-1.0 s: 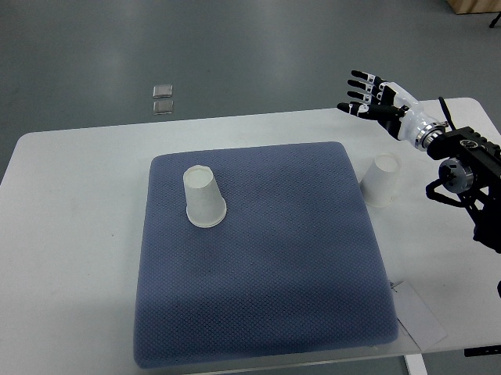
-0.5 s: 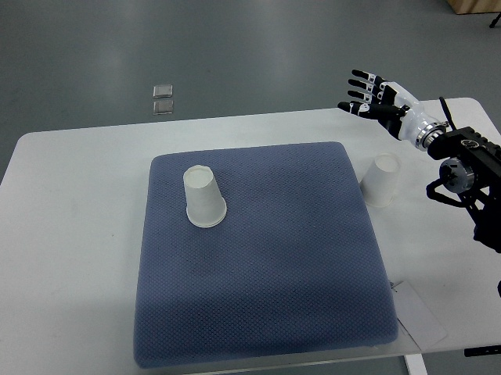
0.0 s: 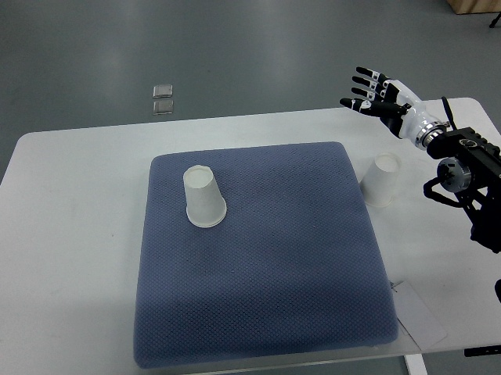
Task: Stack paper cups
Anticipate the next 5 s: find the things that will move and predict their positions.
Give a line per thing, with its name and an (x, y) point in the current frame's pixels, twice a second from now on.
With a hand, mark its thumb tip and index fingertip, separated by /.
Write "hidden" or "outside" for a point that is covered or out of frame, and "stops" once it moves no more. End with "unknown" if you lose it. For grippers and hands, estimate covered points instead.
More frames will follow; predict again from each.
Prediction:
white paper cup: (380, 180) (380, 180) (380, 180) (380, 180) (380, 180) (380, 180) (380, 180) (380, 180) (380, 180) (381, 178) (384, 168)
white and black robot hand: (341, 102)/(352, 90) (344, 98)/(356, 86) (353, 98)/(365, 86) (376, 107)/(378, 83) (383, 161)/(354, 114) (390, 168)/(354, 125) (392, 175)/(354, 134) (391, 181)/(354, 141) (391, 187)/(354, 149) (394, 186)/(361, 154) (396, 170)/(373, 147)

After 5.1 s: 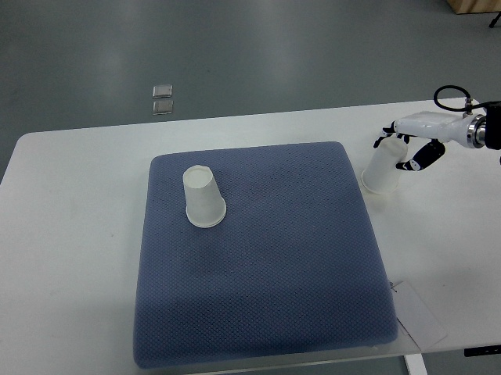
white paper cup: (384, 166) (344, 93) (236, 102) (198, 137) (194, 152) (196, 156) (195, 164) (199, 176) (204, 193) stops
white and black robot hand: (397, 166)/(375, 146) (360, 93)/(337, 69) (255, 99)/(222, 76) (214, 132)/(177, 115) (206, 147)/(170, 133) (207, 152)/(172, 139) (205, 160)/(171, 148) (211, 163)/(167, 145) (233, 143)/(182, 104) (284, 78)/(274, 40) (342, 65)/(356, 50)

